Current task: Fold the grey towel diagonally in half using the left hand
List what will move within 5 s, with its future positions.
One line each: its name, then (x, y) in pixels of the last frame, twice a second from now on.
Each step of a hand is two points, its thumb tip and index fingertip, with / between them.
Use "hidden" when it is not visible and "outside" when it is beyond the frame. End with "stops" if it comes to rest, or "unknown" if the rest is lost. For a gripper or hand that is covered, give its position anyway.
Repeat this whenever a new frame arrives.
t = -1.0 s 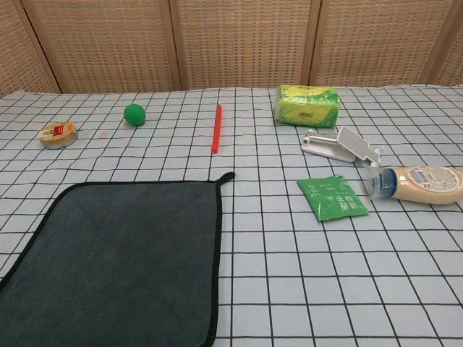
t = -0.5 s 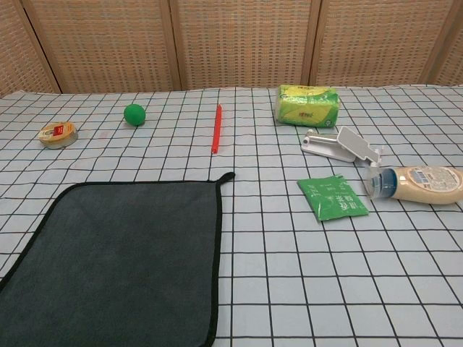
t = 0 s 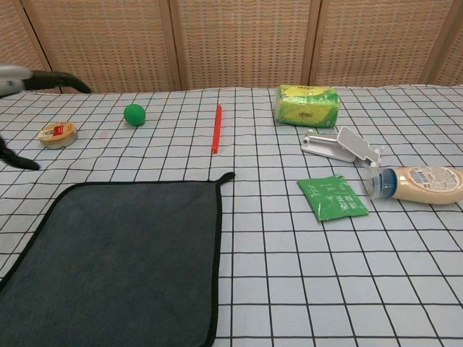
grey and yellow towel: (116, 263) (116, 263) (116, 263) (116, 263) (116, 263) (116, 263) (116, 263) (113, 265) (104, 276) (93, 286) (81, 290)
left robot hand: (39, 168)/(90, 92) (171, 168)/(198, 139) (201, 179)/(220, 159) (210, 189)/(224, 173) (211, 193)/(221, 183) (210, 193)/(212, 188) (208, 191)/(211, 184) (180, 200)/(185, 191) (102, 237)/(110, 227) (38, 283)/(47, 272) (6, 307)/(8, 298)

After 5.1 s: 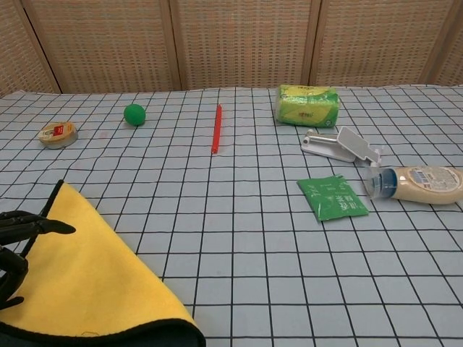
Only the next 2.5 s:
grey and yellow towel: (78, 291) (72, 293) (70, 295) stops
left robot hand: (0, 312)/(0, 304) (0, 324)/(0, 314) (0, 330)/(0, 319) (0, 331)/(4, 317) (0, 333)/(12, 310) outside

